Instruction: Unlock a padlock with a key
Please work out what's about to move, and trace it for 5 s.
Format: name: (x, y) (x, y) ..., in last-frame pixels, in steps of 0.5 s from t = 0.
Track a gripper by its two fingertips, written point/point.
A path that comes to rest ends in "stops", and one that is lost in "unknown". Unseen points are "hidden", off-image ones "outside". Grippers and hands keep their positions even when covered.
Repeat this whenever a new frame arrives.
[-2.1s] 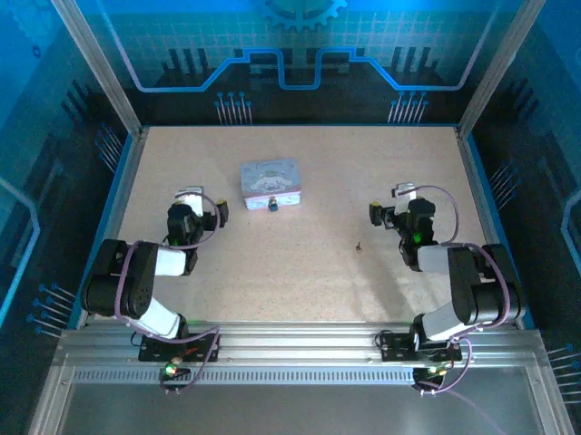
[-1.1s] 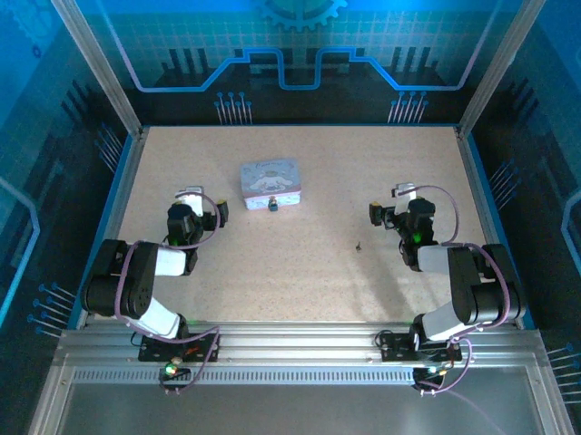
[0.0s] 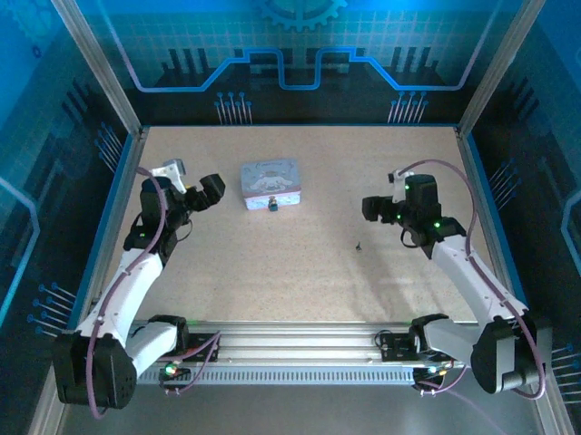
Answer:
robot's left gripper: (188, 185)/(215, 175) (229, 204)/(253, 195) (234, 204)/(257, 195) (234, 204)/(257, 195) (234, 204)/(258, 195) (234, 204)/(258, 195) (234, 203)/(258, 195) (236, 205)/(258, 193) (246, 203)/(262, 187) (270, 201)/(280, 185) (297, 203)/(301, 183)
robot's right gripper: (371, 198)/(400, 198) (360, 239)/(377, 241) (357, 243)/(368, 245) (359, 246)/(366, 247) (359, 247)/(364, 248) (359, 246)/(361, 247) (361, 245)/(361, 245) (363, 238)/(363, 238) (360, 226)/(360, 226) (349, 210)/(349, 210) (329, 196)/(330, 196)

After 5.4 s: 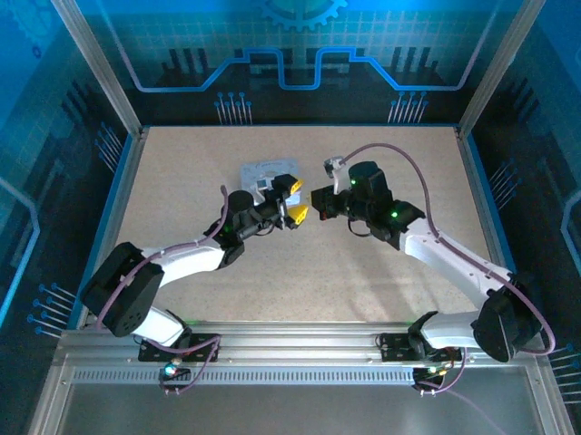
robot's left gripper: (305, 200)/(301, 178) (308, 200)/(302, 181) (306, 195)/(303, 185) (305, 192)/(304, 189) (304, 191)/(304, 191) (302, 191)/(302, 190) (296, 185)/(297, 185) (291, 179)/(291, 179) stops
robot's right gripper: (312, 190)/(312, 190) (304, 190)/(304, 190) (305, 191)/(305, 191) (307, 189)/(307, 189) (308, 191)/(308, 191) (310, 198)/(318, 196) (317, 196)/(329, 195) (310, 192)/(316, 192) (298, 197)/(303, 198) (295, 199)/(298, 199) (293, 199)/(295, 199)

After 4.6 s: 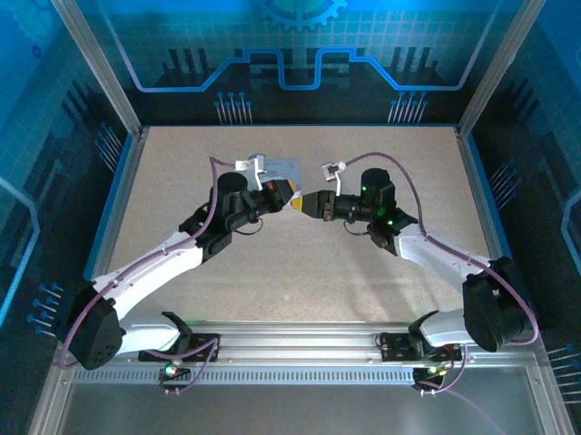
small metal key: (293, 198) (293, 198) (292, 198) (293, 200) (293, 202) (294, 205) (300, 208) (317, 211) (340, 217) (349, 222) (357, 223)
robot's left gripper: (290, 180)/(291, 180) (290, 180)/(291, 180) (290, 179)/(290, 179) (289, 179)/(289, 179) (281, 179)/(291, 175) (261, 185)/(287, 176) (245, 181)/(273, 170) (254, 172)/(284, 163) (267, 168)/(298, 162) (280, 165)/(309, 161) (287, 170)/(316, 166)
robot's right gripper: (294, 198)/(297, 198) (292, 199)/(294, 199) (294, 200)/(294, 200) (294, 200)/(294, 200) (294, 203)/(294, 203) (297, 204)/(297, 204) (302, 208)/(302, 208) (319, 209)/(319, 209) (345, 217)/(345, 217) (354, 222)/(354, 222) (354, 225)/(354, 225)

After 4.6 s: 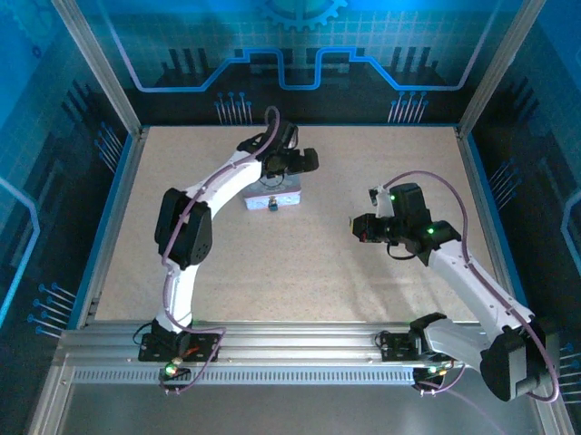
small metal key: (350, 223) (359, 223) (367, 224) (375, 224) (383, 224) (385, 224) (382, 223) (370, 222) (338, 216) (315, 210) (310, 208)
light blue tin box: (271, 184) (275, 186) (279, 188) (285, 192) (300, 202) (307, 207) stops
small blue padlock: (273, 205) (274, 207) (275, 209) (277, 212) (287, 220) (291, 225) stops
robot's left gripper: (282, 165)/(311, 160) (288, 171)/(316, 167) (292, 174)/(320, 171) (302, 188)/(331, 187) (314, 200)/(343, 200) (321, 203)/(350, 203) (310, 186)/(339, 185) (265, 192)/(292, 186) (259, 208)/(282, 202) (267, 211)/(286, 206) (272, 216)/(290, 210)
robot's right gripper: (354, 223)/(354, 223) (354, 225)/(355, 225) (363, 226)/(364, 226) (379, 224)/(379, 224) (388, 225)/(388, 225) (388, 225)/(388, 225) (387, 225)/(387, 225) (378, 221)/(379, 221) (337, 221)/(337, 221) (314, 207)/(315, 207) (312, 207)/(313, 207)

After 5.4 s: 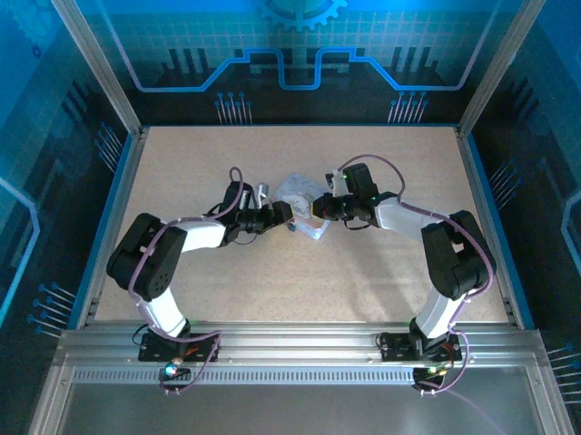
small blue padlock: (291, 225) (291, 225) (294, 225) (299, 226) (302, 227) (304, 228) (301, 228) (296, 225) hidden hidden hidden
robot's left gripper: (278, 217)/(293, 210) (285, 219)/(299, 212) (291, 217)/(305, 212) (296, 220)/(310, 215) (299, 223)/(312, 217) (299, 224)/(313, 217) (296, 228)/(309, 220) (285, 231)/(296, 226) (287, 222)/(301, 222) (290, 223)/(304, 224) (294, 222)/(306, 223)

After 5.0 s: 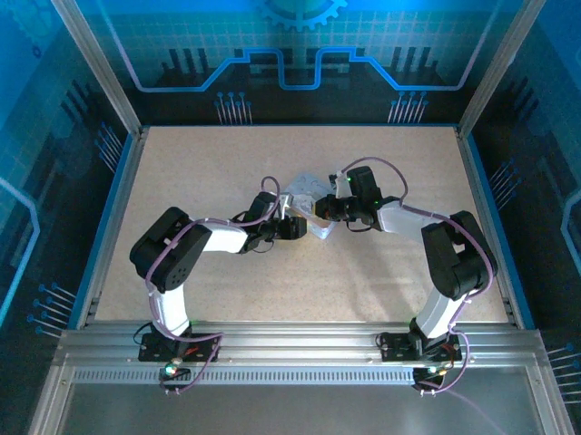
small metal key: (312, 208) (313, 207) (313, 207) (313, 207) (316, 209) (327, 221) (324, 240) (317, 242) (315, 239) (314, 235) (312, 232)
robot's left gripper: (293, 222)/(306, 223) (295, 220)/(308, 223) (298, 220)/(309, 223) (302, 222)/(311, 224) stops
robot's right gripper: (315, 207)/(315, 207) (316, 207)/(316, 207) (316, 206)/(316, 206) (316, 207)/(316, 207) (317, 208)/(318, 208) (331, 220)/(331, 220) (327, 238)/(327, 238) (320, 244)/(320, 244) (316, 241)/(316, 241) (316, 235)/(316, 235) (315, 233)/(315, 233)

